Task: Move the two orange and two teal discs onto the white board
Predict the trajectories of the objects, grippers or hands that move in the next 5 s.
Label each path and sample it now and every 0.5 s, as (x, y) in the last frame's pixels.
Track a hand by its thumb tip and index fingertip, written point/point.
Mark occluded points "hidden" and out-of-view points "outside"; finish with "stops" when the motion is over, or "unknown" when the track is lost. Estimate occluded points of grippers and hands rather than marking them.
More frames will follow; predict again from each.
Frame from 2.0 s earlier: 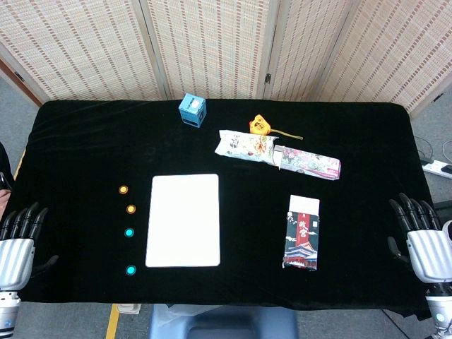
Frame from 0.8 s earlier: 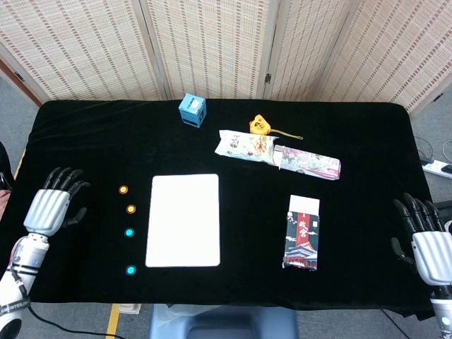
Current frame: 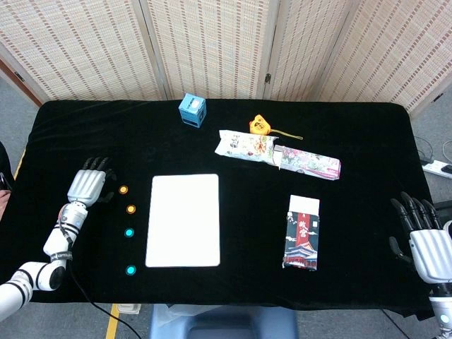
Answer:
orange disc: (124, 189) (124, 189) (124, 189) (124, 189) (125, 189) (138, 189) (163, 193) (167, 195) stops
left robot hand: (113, 193)/(116, 179) (120, 195)/(123, 183) (121, 196)/(124, 184) (122, 195)/(124, 184) (124, 195)/(126, 184) (136, 195)/(139, 184) (159, 198)/(163, 185) (150, 203)/(159, 185) (132, 215)/(137, 202) (130, 215)/(135, 203) (130, 215)/(134, 204)
right robot hand: (391, 237)/(392, 199) (391, 237)/(391, 198) (393, 237)/(394, 199) (394, 238)/(397, 200) (395, 238)/(398, 200) (395, 238)/(398, 199) (398, 239)/(402, 201) (397, 240)/(401, 201) (389, 237)/(391, 199) stops

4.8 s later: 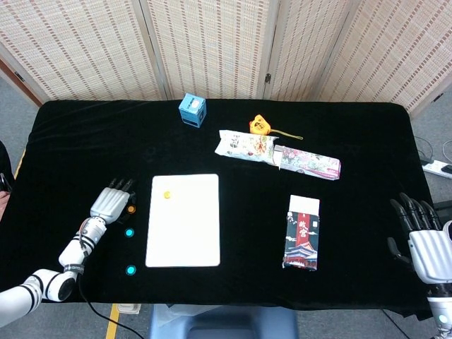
orange disc: (131, 209) (132, 209) (145, 202) (166, 195) (180, 193) (182, 195) stops
left robot hand: (130, 215)/(133, 203) (130, 214)/(134, 204) (144, 208)/(148, 197) (164, 200)/(169, 190) (178, 198)/(183, 188) (179, 199)/(186, 187) (165, 200)/(172, 187) (146, 225)/(154, 213) (133, 237)/(140, 225) (129, 238)/(135, 227) (129, 237)/(134, 227)

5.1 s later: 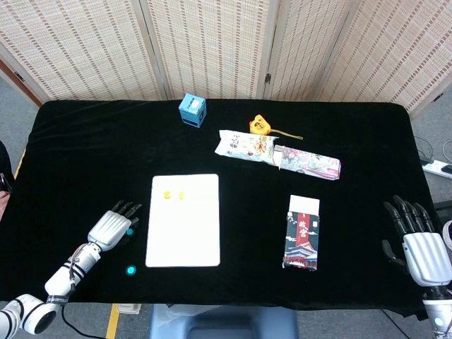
teal disc: (129, 232) (130, 230) (133, 228) (158, 220) (166, 221) stops
left robot hand: (129, 237)/(134, 227) (129, 236)/(135, 226) (132, 234)/(138, 224) (157, 226)/(163, 216) (165, 227)/(172, 218) (157, 234)/(168, 219) (142, 253)/(153, 239) (130, 266)/(141, 253) (126, 273)/(137, 261) (126, 276)/(136, 265) (128, 276)/(136, 266)

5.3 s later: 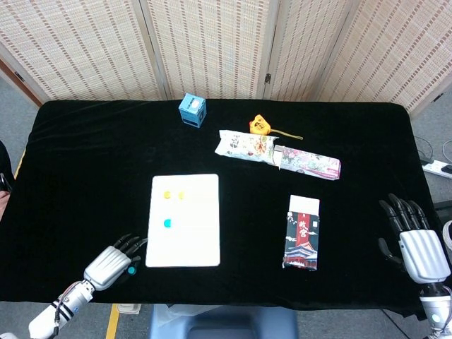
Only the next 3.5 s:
teal disc: (131, 270) (132, 261) (157, 241) (177, 225) (183, 222) stops
left robot hand: (129, 275)/(136, 266) (129, 267)/(137, 257) (154, 246)/(162, 237) (175, 231)/(183, 222) (180, 228)/(188, 219) (180, 228)/(187, 219) (179, 225)/(194, 206) (136, 199)/(142, 168)
right robot hand: (381, 238)/(380, 201) (381, 237)/(381, 200) (383, 237)/(384, 200) (387, 239)/(388, 202) (388, 240)/(391, 203) (390, 241)/(392, 203) (393, 240)/(396, 203) (400, 237)/(404, 198)

